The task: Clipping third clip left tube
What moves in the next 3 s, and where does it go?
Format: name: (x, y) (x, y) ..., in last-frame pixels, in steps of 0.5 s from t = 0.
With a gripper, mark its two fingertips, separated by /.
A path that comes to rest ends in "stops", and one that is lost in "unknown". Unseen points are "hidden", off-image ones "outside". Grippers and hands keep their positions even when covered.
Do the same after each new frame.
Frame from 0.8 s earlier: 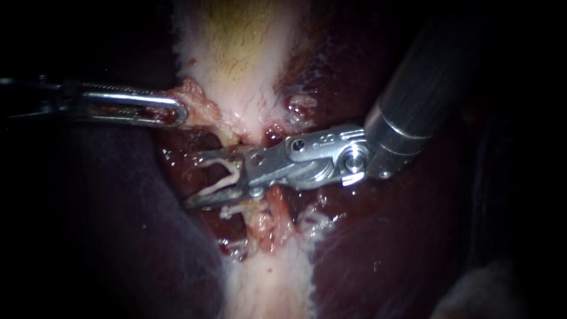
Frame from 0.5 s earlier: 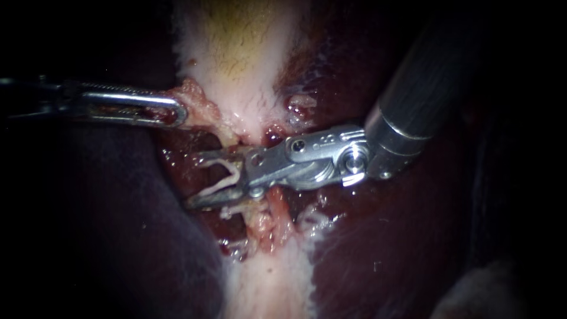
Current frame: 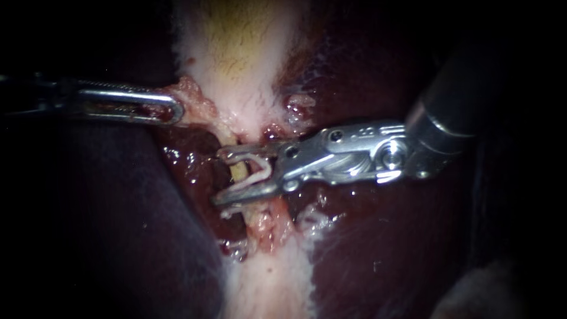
white surgical clip: (247, 171) (259, 166) (251, 165) (229, 159) (225, 161) (228, 161) (225, 149)
right gripper: (219, 152)/(214, 200) (232, 147)/(226, 193) (229, 146)/(221, 191) (206, 139)/(194, 184) (195, 143)/(186, 189) (195, 145)/(189, 186) (192, 142)/(188, 159)

